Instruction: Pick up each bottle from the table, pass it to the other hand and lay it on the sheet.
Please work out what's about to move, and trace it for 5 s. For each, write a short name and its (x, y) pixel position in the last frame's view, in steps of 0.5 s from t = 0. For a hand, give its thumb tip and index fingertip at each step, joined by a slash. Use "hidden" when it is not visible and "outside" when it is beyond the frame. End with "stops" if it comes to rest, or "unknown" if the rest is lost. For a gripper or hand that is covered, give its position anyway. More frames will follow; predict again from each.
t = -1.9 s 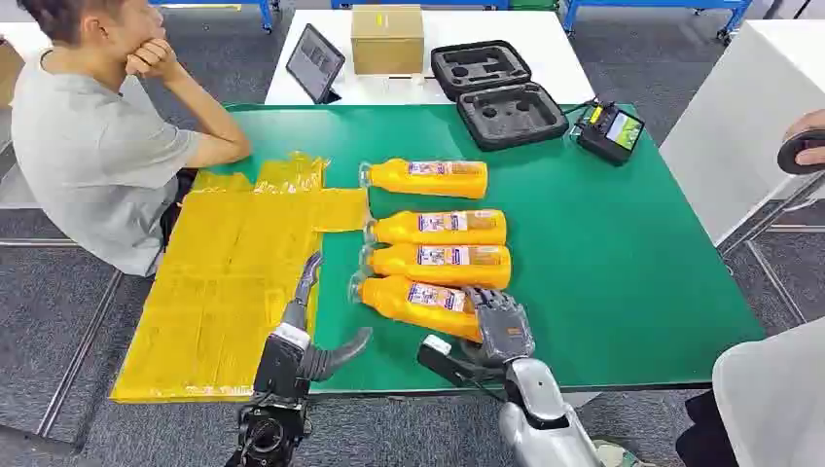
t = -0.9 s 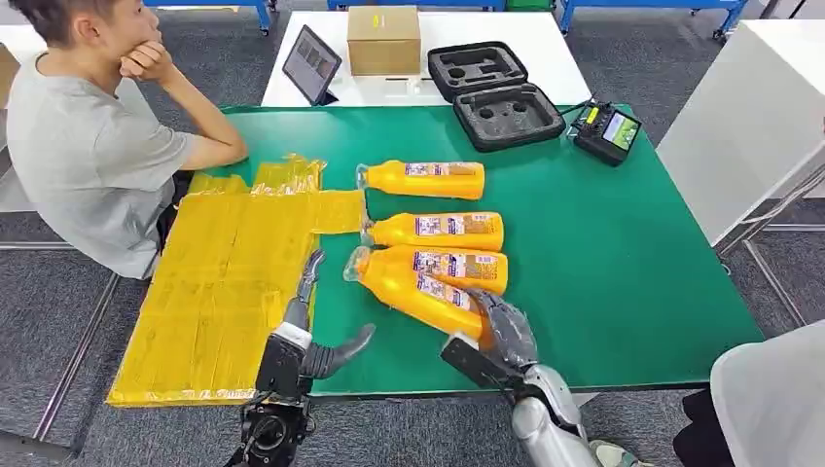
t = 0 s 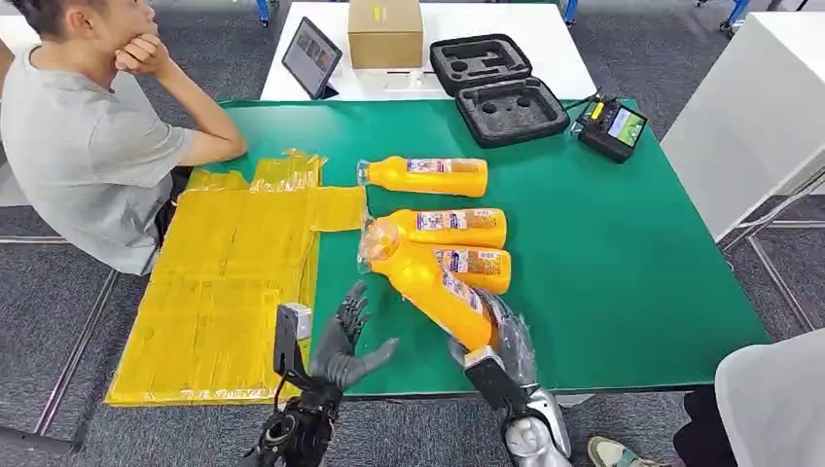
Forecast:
orange juice bottle: (432, 290) (401, 292) (385, 302) (379, 300) (373, 299) (367, 297) (359, 295) (338, 284) (264, 284) (236, 280) (238, 281)
left robot hand: (396, 341)/(362, 283) (409, 339)/(369, 292) (401, 326)/(353, 286) (403, 319)/(351, 285) (405, 311)/(350, 285) (404, 304)/(347, 283) (393, 300)/(339, 279) (363, 307)/(312, 258) (284, 307)/(286, 253) (262, 302)/(260, 245) (262, 303)/(262, 247)
right robot hand: (451, 342)/(476, 289) (433, 346)/(450, 289) (415, 352)/(427, 295) (404, 353)/(417, 297) (393, 354)/(408, 298) (382, 359)/(400, 300) (369, 378)/(395, 301) (362, 387)/(389, 307) (361, 393)/(387, 313) (355, 368)/(391, 276) (352, 373)/(392, 270)
human hand (seated person) on the left: (132, 44)/(144, 39) (132, 44)/(144, 39) (132, 44)/(144, 39) (132, 44)/(144, 39) (132, 44)/(144, 39) (132, 44)/(144, 39) (132, 44)/(144, 39) (132, 44)/(144, 39) (132, 44)/(144, 39) (130, 44)/(143, 39) (121, 50)/(115, 46)
human hand (operator) on the right: outside (816, 195)/(809, 165) (812, 206)/(806, 177) (815, 221)/(808, 192) (818, 236)/(811, 206) (819, 247)/(812, 217) (814, 243)/(805, 211) (816, 245)/(807, 210) outside (793, 299)/(770, 312) (746, 305)/(709, 321)

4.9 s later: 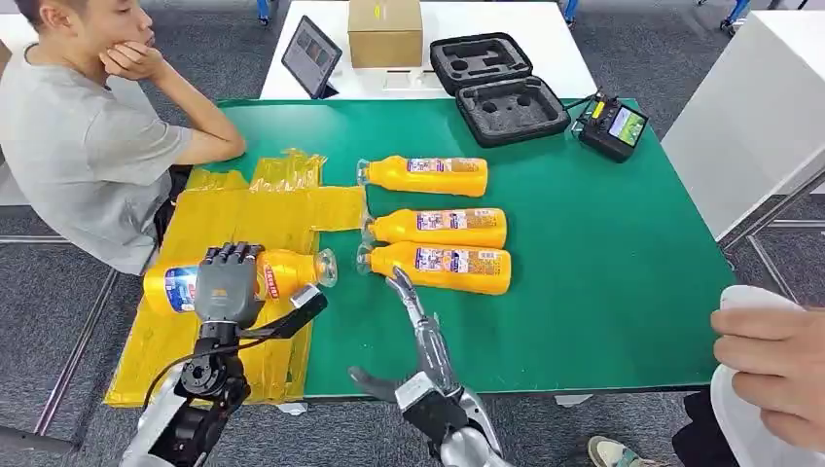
orange juice bottle: (235, 280) (251, 284) (254, 284) (257, 284) (264, 284) (275, 284) (281, 284) (281, 284) (278, 253) (270, 177) (268, 161)
left robot hand: (260, 302)/(259, 245) (271, 306)/(273, 254) (274, 306)/(275, 250) (277, 307)/(276, 246) (297, 312)/(292, 248) (327, 320)/(317, 255) (353, 321)/(337, 250) (356, 311)/(328, 238) (360, 308)/(317, 232) (383, 317)/(324, 223) (399, 312)/(338, 210)
right robot hand: (351, 372)/(391, 271) (357, 378)/(400, 264) (359, 375)/(402, 262) (360, 373)/(404, 260) (365, 370)/(410, 261) (372, 367)/(419, 263) (379, 367)/(427, 265) (382, 370)/(433, 273) (411, 354)/(453, 269) (480, 314)/(501, 243) (489, 302)/(517, 231)
human hand (seated person) on the left: (121, 49)/(115, 45) (122, 54)/(117, 50) (125, 56)/(119, 53) (127, 58)/(122, 56) (126, 58)/(120, 55) (123, 56)/(117, 53) (119, 47)/(119, 43) (182, 149)/(189, 154) (251, 231)/(260, 243) (260, 164)/(277, 164) (352, 227)/(362, 238)
human hand (operator) on the right: (741, 307)/(712, 321) (763, 298)/(697, 323) (772, 290)/(698, 312) (780, 282)/(700, 302) outside outside outside outside outside outside outside

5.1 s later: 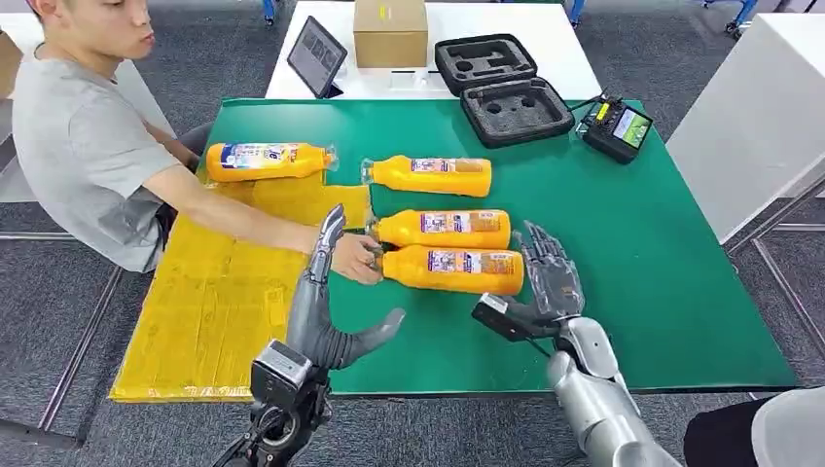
orange juice bottle: (450, 268) (443, 276) (443, 276) (443, 276) (443, 276) (445, 275) (446, 274) (434, 260) (443, 252) (427, 249) (402, 249)
left robot hand: (402, 311)/(342, 206) (405, 301)/(340, 197) (424, 299)/(366, 191) (427, 302)/(370, 194) (432, 303)/(373, 195) (433, 302)/(373, 194) (433, 300)/(374, 194) (423, 287)/(358, 185) (374, 259)/(302, 190) (394, 277)/(335, 217) (414, 292)/(365, 240)
right robot hand: (487, 301)/(518, 230) (483, 298)/(503, 228) (441, 307)/(452, 236) (436, 307)/(447, 245) (441, 310)/(450, 243) (445, 306)/(451, 247) (449, 303)/(453, 250) (451, 297)/(459, 245) (446, 287)/(468, 243) (434, 301)/(453, 243) (417, 316)/(430, 247)
human hand (seated person) on the left: (375, 246)/(383, 261) (324, 146)/(339, 135) (144, 4)/(155, 0) (130, 30)/(140, 23) (134, 32)/(144, 26) (129, 37)/(140, 32) (125, 41)/(137, 36) stops
human hand (operator) on the right: outside outside (822, 147)/(813, 130) (812, 165)/(779, 135) (802, 169)/(770, 138) (797, 177)/(767, 152) (796, 171)/(764, 163) (818, 147)/(806, 121) outside outside outside

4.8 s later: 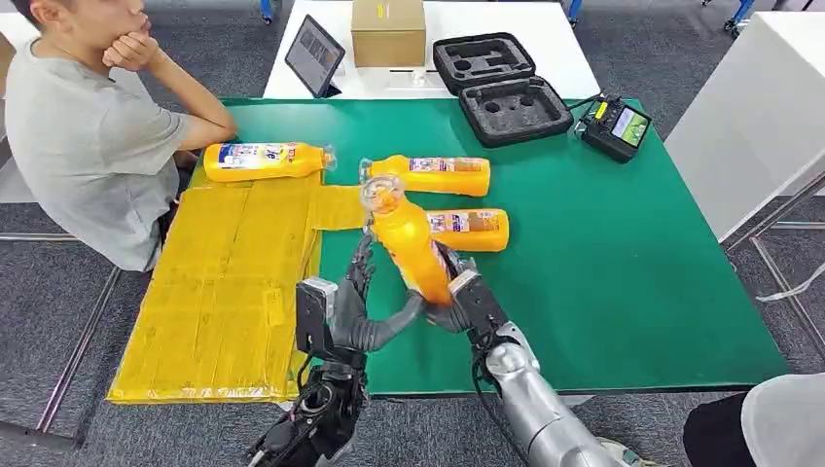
orange juice bottle: (412, 248) (387, 252) (365, 257) (365, 261) (368, 266) (335, 242) (307, 233) (278, 236) (268, 248) (268, 263) (261, 272)
left robot hand: (418, 295)/(370, 236) (410, 288)/(358, 245) (403, 280)/(347, 252) (402, 275)/(348, 253) (401, 270)/(350, 252) (368, 253)/(311, 224) (328, 259)/(311, 202) (300, 264)/(310, 199) (297, 273)/(307, 218) (298, 285)/(308, 236) (292, 293)/(296, 242)
right robot hand: (427, 313)/(440, 244) (402, 319)/(415, 251) (380, 324)/(394, 258) (379, 327)/(397, 261) (369, 332)/(397, 257) (351, 343)/(371, 260) (345, 351)/(367, 267) (344, 354)/(366, 267) (341, 357)/(357, 265) stops
human hand (operator) on the right: outside outside outside outside outside outside outside (817, 272)/(794, 284) (783, 268)/(748, 282) (749, 268)/(697, 283) (744, 268)/(687, 281)

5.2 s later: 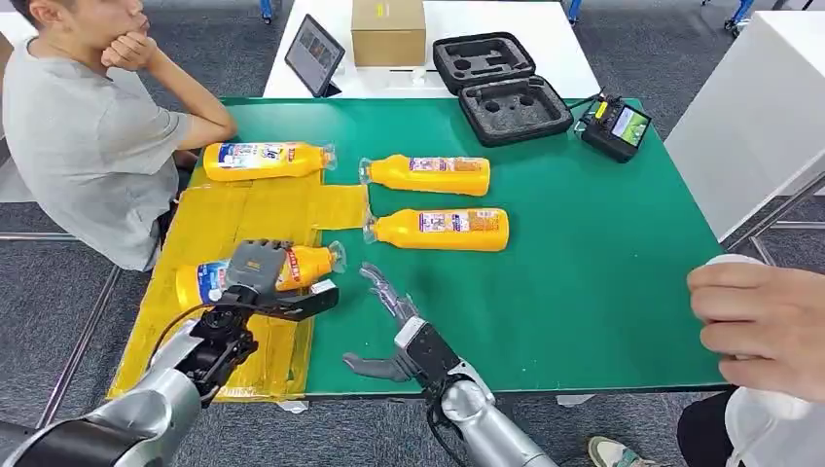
orange juice bottle: (258, 275) (259, 276) (259, 278) (260, 283) (261, 283) (261, 275) (262, 267) (255, 220) (254, 197) stops
orange juice bottle: (437, 228) (437, 228) (437, 228) (437, 228) (437, 228) (437, 228) (437, 228) (437, 228) (429, 280) (429, 287) (429, 288)
left robot hand: (289, 295)/(290, 243) (292, 295)/(293, 234) (309, 295)/(307, 227) (345, 293)/(336, 219) (367, 289)/(346, 211) (366, 282)/(328, 204) (365, 275)/(309, 196) (368, 271)/(308, 191) (369, 272)/(308, 191) (383, 296)/(335, 213) (397, 309)/(354, 222)
right robot hand: (344, 357)/(362, 267) (346, 357)/(364, 268) (351, 355)/(370, 268) (361, 350)/(383, 266) (387, 335)/(410, 255) (437, 305)/(458, 232) (487, 275)/(507, 209) (484, 275)/(499, 206) (494, 272)/(512, 195) (462, 288)/(510, 216) (429, 304)/(462, 232)
human hand (seated person) on the left: (119, 41)/(130, 36) (119, 41)/(130, 36) (118, 42)/(130, 37) (117, 43)/(128, 38) (139, 78)/(148, 78) (196, 164)/(200, 176) (253, 250)/(251, 275) (342, 224)/(346, 250) (365, 268)/(363, 286) outside outside

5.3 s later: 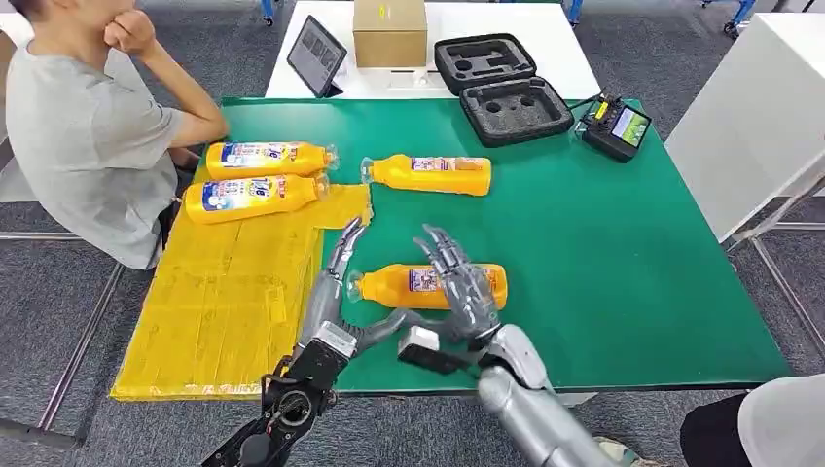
orange juice bottle: (429, 285) (429, 285) (429, 285) (429, 285) (430, 281) (427, 271) (419, 264) (418, 258) (418, 248) (413, 245) (388, 249)
left robot hand: (405, 312)/(362, 222) (405, 306)/(359, 217) (405, 300)/(356, 211) (407, 299)/(357, 208) (411, 295)/(362, 204) (414, 288)/(366, 196) (391, 271)/(334, 196) (367, 257)/(302, 210) (397, 280)/(343, 232) (419, 303)/(370, 244) (410, 298)/(356, 240)
right robot hand: (407, 315)/(415, 240) (414, 314)/(423, 242) (420, 314)/(430, 244) (424, 312)/(434, 247) (428, 306)/(435, 251) (434, 299)/(435, 252) (428, 301)/(434, 249) (419, 299)/(436, 247) (418, 293)/(438, 239) (416, 290)/(436, 235) (410, 310)/(416, 241)
human hand (seated person) on the left: (119, 25)/(128, 17) (122, 28)/(132, 21) (126, 31)/(136, 24) (128, 32)/(139, 26) (130, 33)/(140, 27) (129, 38)/(140, 31) (125, 41)/(136, 34) (123, 37)/(133, 30) stops

